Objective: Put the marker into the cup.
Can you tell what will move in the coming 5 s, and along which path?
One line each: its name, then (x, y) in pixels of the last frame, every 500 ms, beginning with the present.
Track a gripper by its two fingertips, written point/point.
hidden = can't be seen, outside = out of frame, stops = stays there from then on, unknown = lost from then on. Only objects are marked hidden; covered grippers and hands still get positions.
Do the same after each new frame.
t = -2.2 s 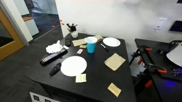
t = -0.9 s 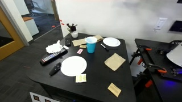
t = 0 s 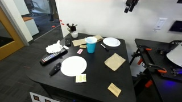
gripper: (130, 12)/(126, 13) (124, 20)/(118, 23) (121, 28)/(115, 31) (119, 33)/(113, 36) (116, 36)/(110, 39) (116, 36)/(110, 39) (113, 40)/(106, 42) (110, 41)/(103, 44) (108, 43)/(102, 45) (109, 44)/(102, 47) (108, 46)/(103, 48)

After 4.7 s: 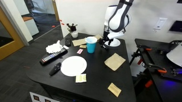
black and white marker: (105, 47) (105, 47) (105, 47) (107, 45) (108, 39) (109, 32) (109, 27) (107, 24) (105, 24) stops
gripper: (109, 45)/(102, 47) (107, 47)/(104, 48) (106, 47)/(105, 48) (108, 45)/(107, 45) (109, 40)/(108, 40) (109, 33)/(108, 34) (110, 27)/(109, 27) (107, 24)/(107, 25) (105, 26)/(105, 27) stops

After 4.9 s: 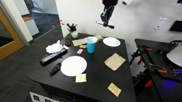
black and white marker: (105, 25) (104, 24) (102, 24) (102, 25) (101, 26) (100, 27) (100, 28) (98, 29) (96, 31) (94, 32) (93, 33)
gripper: (105, 25)/(105, 26) (105, 24)/(103, 25) (103, 24)/(101, 25) (103, 24)/(101, 24) (101, 25)/(100, 25) (100, 27)/(99, 27) (100, 28)/(99, 28) (96, 27)/(95, 27) (97, 29)/(96, 29) (95, 32)/(94, 32) (93, 33)/(92, 33)

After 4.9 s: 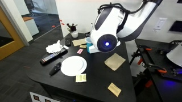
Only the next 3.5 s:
black and white marker: (93, 33) (91, 34) (90, 35) (88, 35) hidden hidden hidden (90, 46)
gripper: (94, 33)/(92, 33) (92, 34)/(91, 35) (94, 34)/(88, 35) (97, 34)/(86, 36) (98, 34)/(88, 36) (99, 30)/(88, 30) (100, 18)/(88, 17) (105, 9)/(92, 7)

